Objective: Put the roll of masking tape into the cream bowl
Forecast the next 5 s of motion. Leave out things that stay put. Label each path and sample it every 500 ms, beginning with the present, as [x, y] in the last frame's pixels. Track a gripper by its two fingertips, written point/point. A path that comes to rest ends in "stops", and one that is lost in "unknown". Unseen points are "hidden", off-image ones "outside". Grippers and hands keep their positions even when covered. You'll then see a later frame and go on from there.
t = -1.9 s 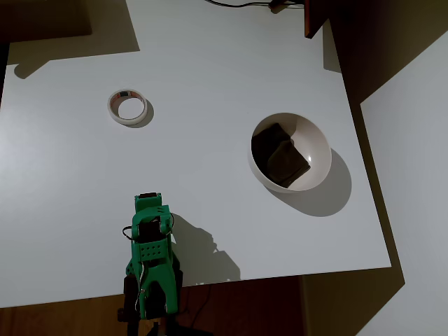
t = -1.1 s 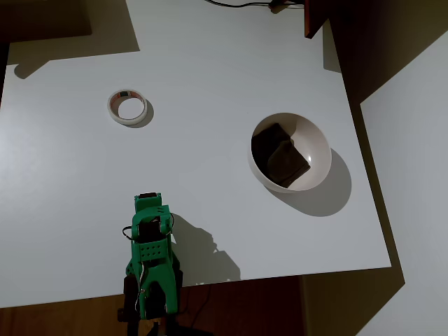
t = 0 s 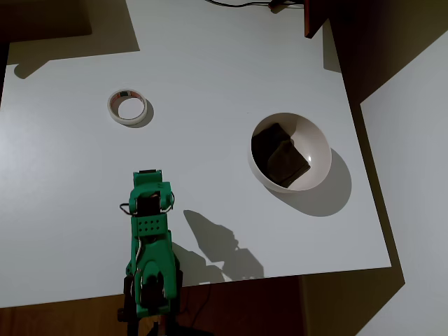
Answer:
roll of masking tape: [127, 107] [127, 107] [127, 107] [127, 107] [127, 107] [127, 107] [127, 107] [128, 108] [128, 107] [123, 93] [131, 77]
gripper: [151, 182]/[151, 182] [143, 158]/[143, 158] [140, 131]/[140, 131] [137, 113]/[137, 108] [127, 119]/[125, 103] [129, 123]/[128, 108] [130, 127]/[129, 112] [130, 127]/[130, 119] [130, 125]/[130, 122] [125, 111]/[125, 108] [125, 99]/[125, 96]

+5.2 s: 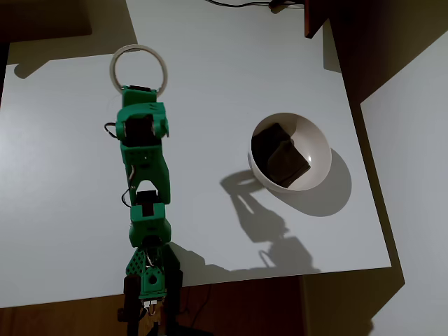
roll of masking tape: [139, 72] [210, 83] [269, 107] [303, 136] [305, 157] [295, 162] stops
gripper: [138, 98]/[139, 95] [202, 106]/[204, 103] [264, 128]/[266, 125] [292, 146]/[294, 144] [297, 164]/[300, 163] [294, 161]/[296, 160] [271, 132]/[271, 132] [209, 109]/[209, 109] [145, 117]/[145, 117] [138, 154]/[138, 154] [142, 172]/[142, 172]

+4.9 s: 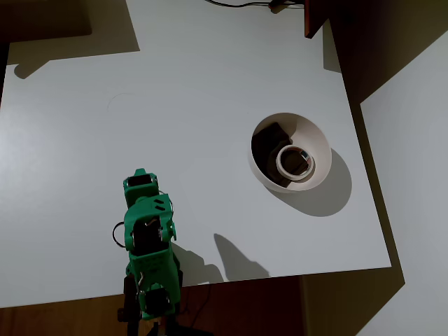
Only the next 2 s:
gripper: [142, 170]/[142, 170] [146, 184]/[146, 184] [147, 193]/[147, 193] [148, 201]/[148, 201] [149, 201]/[149, 200]

